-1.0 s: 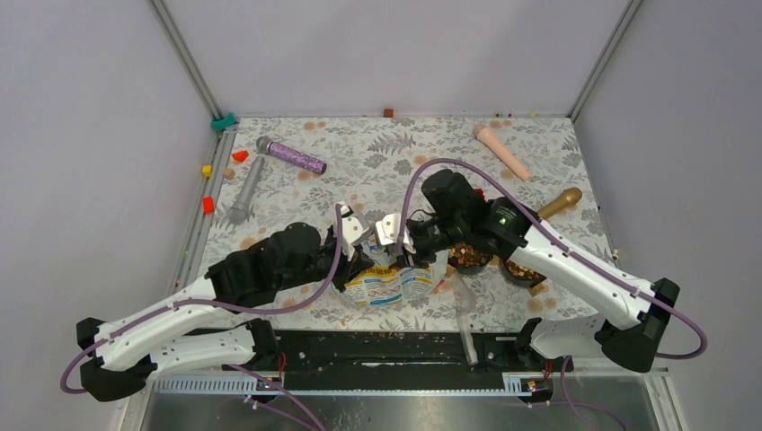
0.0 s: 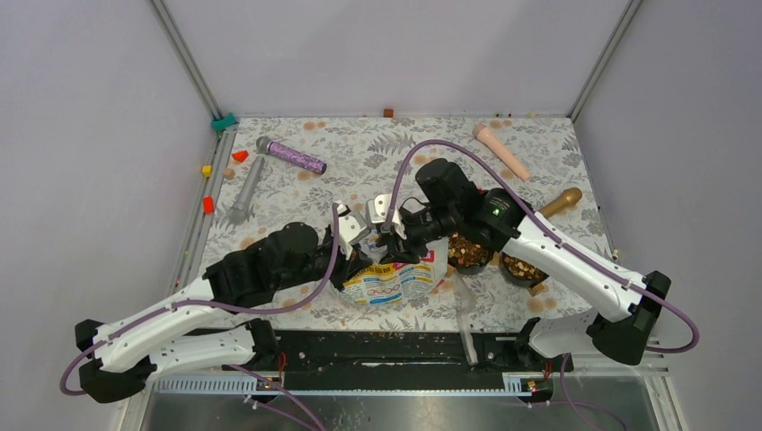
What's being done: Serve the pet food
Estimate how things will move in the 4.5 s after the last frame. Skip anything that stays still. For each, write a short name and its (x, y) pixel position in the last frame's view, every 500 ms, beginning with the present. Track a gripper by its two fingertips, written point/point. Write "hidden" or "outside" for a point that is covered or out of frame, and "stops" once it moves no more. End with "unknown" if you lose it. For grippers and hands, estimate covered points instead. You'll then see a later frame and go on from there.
robot's left gripper: (372, 260)/(372, 261) (364, 259)/(365, 259) (370, 251)/(371, 252) (368, 257)/(368, 257) (367, 257)/(367, 258) (361, 244)/(375, 271) (332, 206)/(366, 232) (221, 216)/(258, 193) (233, 243)/(261, 217) (232, 240)/(260, 213)
robot's right gripper: (379, 263)/(376, 247) (378, 252)/(378, 252) (407, 242)/(407, 242) (430, 238)/(430, 238) (433, 237)/(433, 236) (448, 255)/(444, 215) (457, 232)/(471, 188) (516, 170)/(562, 171) (539, 226)/(572, 246) (536, 216)/(567, 237)

